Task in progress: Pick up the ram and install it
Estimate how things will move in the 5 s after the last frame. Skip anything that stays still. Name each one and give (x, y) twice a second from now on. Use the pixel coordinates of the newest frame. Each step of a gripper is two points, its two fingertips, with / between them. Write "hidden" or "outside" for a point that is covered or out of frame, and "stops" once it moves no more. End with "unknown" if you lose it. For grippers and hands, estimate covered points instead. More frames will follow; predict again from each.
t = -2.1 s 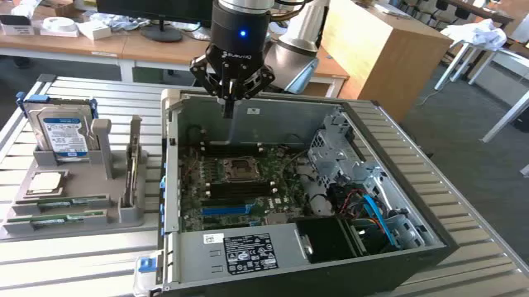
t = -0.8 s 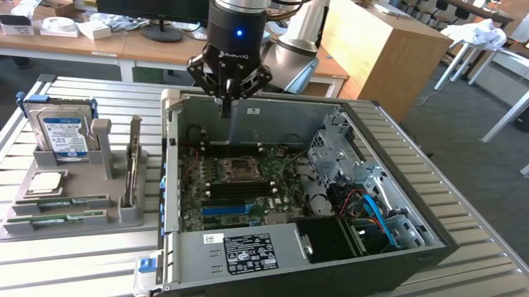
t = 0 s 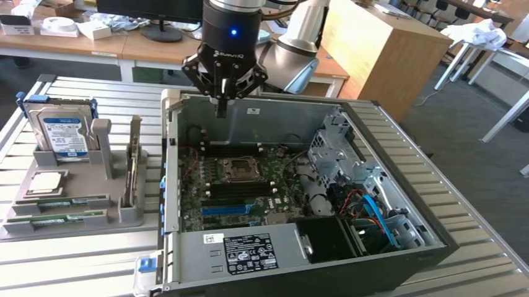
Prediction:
gripper: (220, 115)/(220, 115) (217, 115)/(217, 115) (214, 115)/(214, 115) (212, 115)/(212, 115) (209, 115)/(209, 115) (206, 115)/(206, 115) (202, 115)/(201, 115) (197, 115)/(197, 115) (193, 115)/(193, 115) (187, 115)/(187, 115) (182, 114)/(182, 114)

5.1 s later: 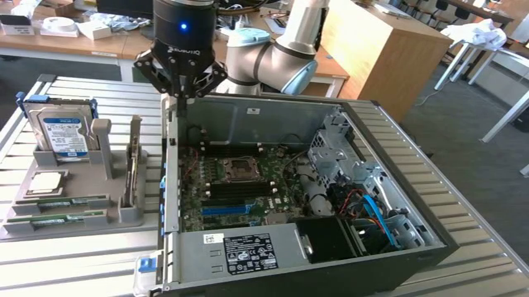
gripper: (181, 114)/(181, 114) (176, 114)/(176, 114) (169, 114)/(169, 114) (163, 114)/(162, 114) (155, 113)/(155, 113) (146, 113)/(145, 113) (134, 112)/(134, 112) (123, 112)/(123, 112) (112, 111)/(112, 111) (101, 111)/(101, 111) (91, 111)/(91, 111)

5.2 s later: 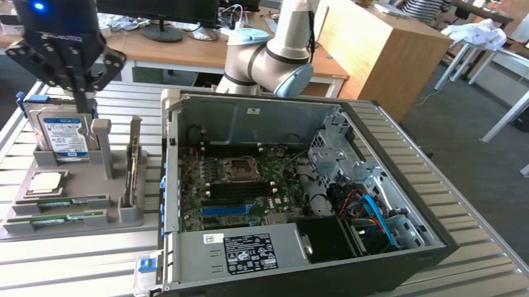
gripper: (86, 110)/(86, 110) (73, 110)/(73, 110) (62, 110)/(62, 110) (52, 109)/(52, 109) (45, 109)/(45, 109) stops

